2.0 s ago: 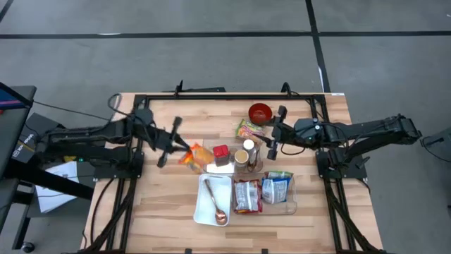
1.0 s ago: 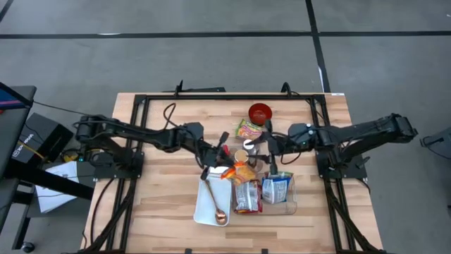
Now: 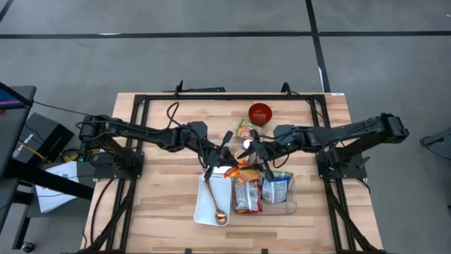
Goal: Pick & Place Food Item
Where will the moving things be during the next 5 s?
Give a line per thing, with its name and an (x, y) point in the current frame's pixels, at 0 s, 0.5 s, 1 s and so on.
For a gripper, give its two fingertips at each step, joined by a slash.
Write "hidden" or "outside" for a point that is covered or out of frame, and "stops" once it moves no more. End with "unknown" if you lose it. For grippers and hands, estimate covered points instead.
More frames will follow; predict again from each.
orange snack bag: (242, 173) (243, 173) (243, 173) (243, 171) (245, 168) (253, 170) (265, 180) (272, 190) (274, 199) (275, 203) (276, 204)
robot's left gripper: (241, 167)/(241, 167) (240, 167)/(240, 167) (241, 166)/(241, 166) (241, 161)/(240, 162) (230, 150)/(227, 157) (210, 161)/(208, 168) (190, 160)/(189, 164) stops
robot's right gripper: (241, 168)/(238, 159) (240, 169)/(237, 160) (240, 168)/(239, 164) (241, 165)/(241, 165) (243, 165)/(243, 165) (252, 159)/(252, 159) (270, 173)/(270, 173) (279, 183)/(279, 183) (279, 192)/(279, 192) (282, 200)/(282, 200) (285, 203)/(285, 199)

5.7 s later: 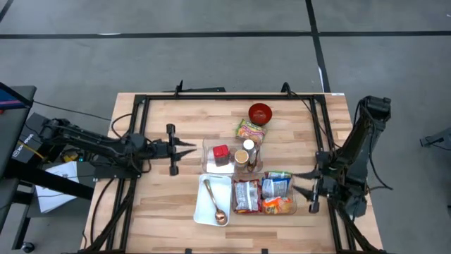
robot's left gripper: (197, 147)/(197, 150) (194, 134)/(195, 137) (191, 130)/(192, 133) (190, 127)/(191, 129) stops
robot's right gripper: (292, 187)/(293, 177) (291, 149)/(295, 142) (289, 136)/(293, 133) (288, 135)/(295, 133) (278, 132)/(284, 130) (265, 132)/(270, 131) (263, 130)/(267, 128) (258, 131)/(263, 130) (258, 133)/(258, 133) (256, 136)/(256, 136) (260, 128)/(260, 128)

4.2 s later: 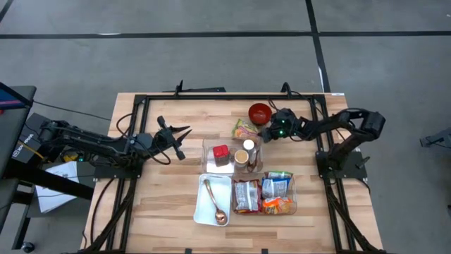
green and yellow snack bag: (247, 131) (249, 131) (254, 127) (256, 128) (257, 145) (259, 164) (260, 180) (258, 193) (256, 200) stops
robot's right gripper: (258, 135)/(258, 135) (258, 133)/(258, 133) (261, 127)/(261, 127) (263, 121)/(263, 121) (265, 138)/(265, 138) (269, 158)/(269, 158) (267, 175)/(267, 175) (264, 186)/(264, 186) (259, 193)/(259, 193) (254, 191)/(254, 191) (253, 191)/(253, 191)

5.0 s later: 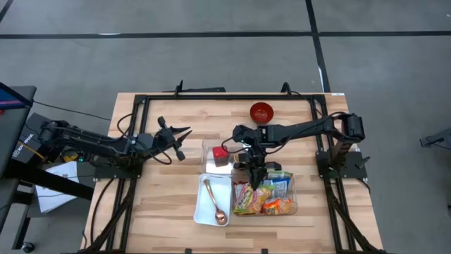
robot's left gripper: (191, 127)/(192, 130) (191, 127)/(192, 130) (191, 127)/(192, 130) (191, 129)/(192, 131) (193, 132)/(194, 135) (194, 153)/(194, 153) (183, 204)/(183, 204) (193, 212)/(193, 212) (199, 212)/(199, 212) (190, 195)/(190, 195) (185, 175)/(185, 175)
robot's right gripper: (253, 191)/(253, 191) (250, 190)/(246, 189) (251, 179)/(243, 175) (266, 196)/(260, 193) (267, 175)/(264, 168) (284, 150)/(284, 145) (291, 150)/(290, 145) stops

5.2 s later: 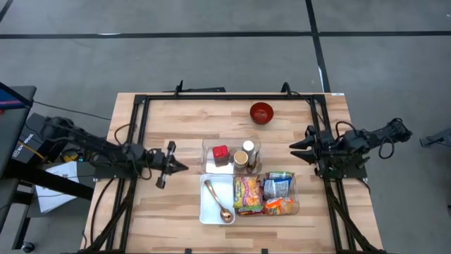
robot's left gripper: (188, 169)/(188, 169) (189, 163)/(189, 163) (182, 158)/(182, 158) (177, 157)/(177, 157) (176, 155)/(176, 155) (176, 155)/(176, 155) (176, 155)/(176, 155) (177, 155)/(177, 155) (178, 157)/(178, 157) stops
robot's right gripper: (290, 152)/(289, 147) (290, 152)/(289, 147) (290, 153)/(289, 148) (289, 154)/(289, 148) (288, 146)/(288, 141) (275, 145)/(275, 139) (290, 143)/(290, 137) (291, 144)/(292, 139) (286, 150)/(286, 144) stops

